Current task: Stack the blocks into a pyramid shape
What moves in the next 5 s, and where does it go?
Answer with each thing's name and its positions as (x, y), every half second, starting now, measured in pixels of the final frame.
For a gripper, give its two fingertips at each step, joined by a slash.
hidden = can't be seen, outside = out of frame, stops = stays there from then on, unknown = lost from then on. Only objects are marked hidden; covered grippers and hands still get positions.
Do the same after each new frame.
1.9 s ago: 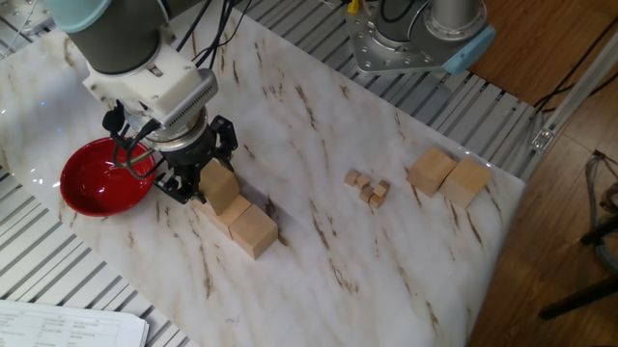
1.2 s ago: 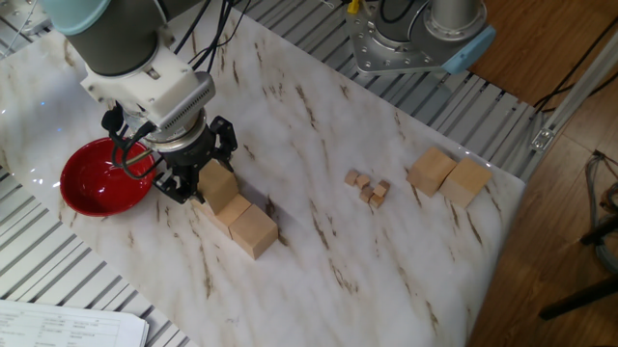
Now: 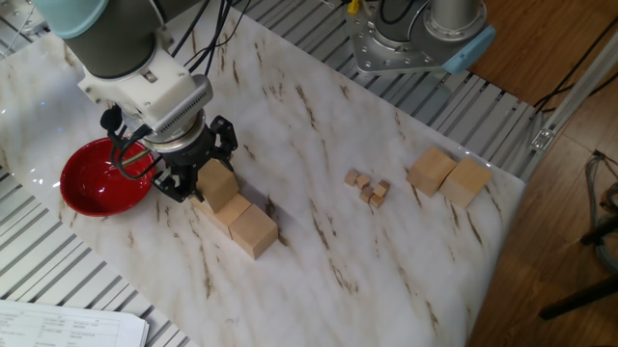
gripper: (229, 172)/(205, 195) (231, 168)/(203, 196) (232, 165)/(201, 197) (233, 162)/(199, 198) (233, 160)/(198, 199) (233, 161)/(198, 200) (231, 157)/(193, 195) (234, 142)/(182, 166) (256, 153)/(202, 159) (246, 180)/(245, 180) (232, 176)/(231, 176)

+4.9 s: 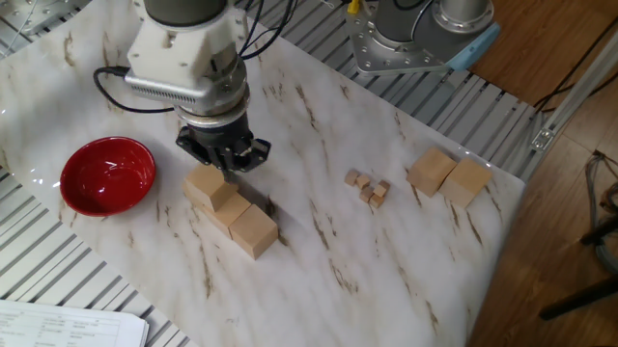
gripper: (235, 177)/(234, 177) (230, 175)/(229, 175) (227, 183)/(227, 183) (228, 189)/(228, 189) (245, 197)/(245, 198) (258, 200)/(257, 200) (282, 193)/(281, 193) (319, 196)/(318, 195) (348, 203)/(347, 203) (358, 202)/(357, 202) (358, 202)/(357, 202)

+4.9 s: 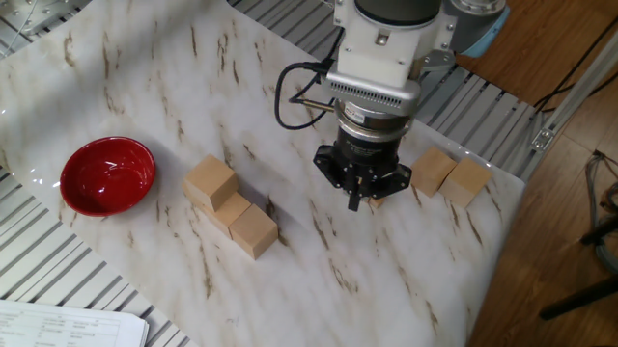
gripper: (358, 203)/(357, 202) (349, 193)/(349, 193) (344, 200)/(343, 200) (361, 204)/(360, 204) (367, 202)/(366, 202) (377, 192)/(376, 192) (392, 178)/(391, 178) (409, 164)/(408, 164) (415, 158)/(415, 158) stops

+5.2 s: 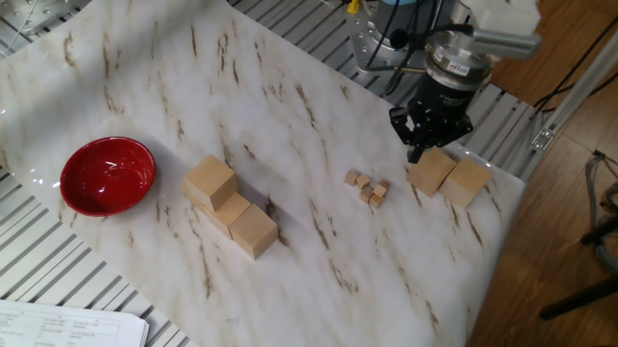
gripper: (414, 156)/(414, 156) (419, 149)/(418, 149) (434, 153)/(433, 153) (447, 144)/(446, 144) (448, 136)/(447, 136) (442, 139)/(441, 140) (453, 134)/(440, 148) (454, 124)/(438, 151) (452, 124)/(435, 153) (456, 134)/(432, 157) (454, 140)/(427, 162)

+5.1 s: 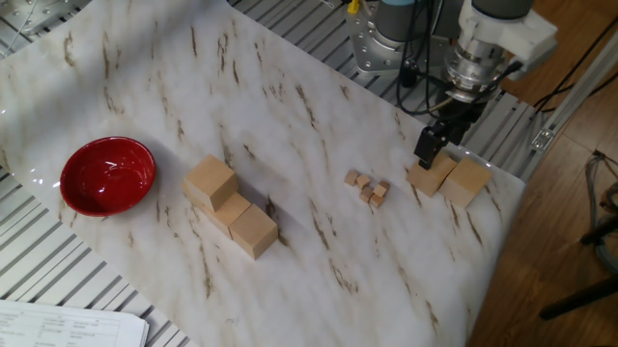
gripper: (453, 142)/(426, 163) (450, 145)/(424, 166) (455, 147)/(428, 169) (454, 138)/(426, 161) (456, 130)/(428, 154) (459, 139)/(430, 165) (457, 150)/(429, 177) stops

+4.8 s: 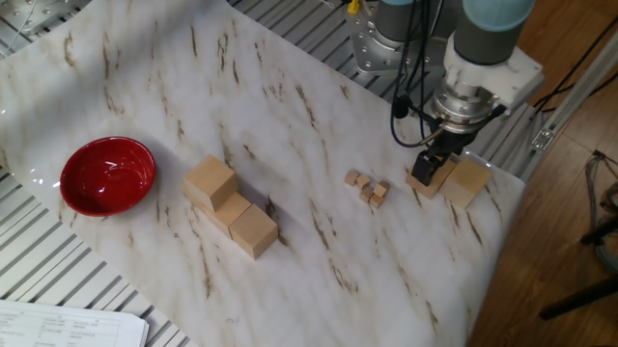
large wooden cube: (431, 174) (431, 174) (431, 174) (434, 169) (435, 156) (432, 145) (427, 140) (424, 150) (425, 151) (421, 153) (410, 154)
gripper: (457, 151)/(427, 179) (454, 154)/(426, 182) (446, 168)/(431, 180) (445, 167)/(434, 175) (442, 158)/(438, 161) (437, 142)/(437, 142) (431, 141)/(431, 141) (427, 152)/(426, 152) (429, 154)/(429, 154) (426, 154)/(426, 154) (419, 154)/(418, 155)

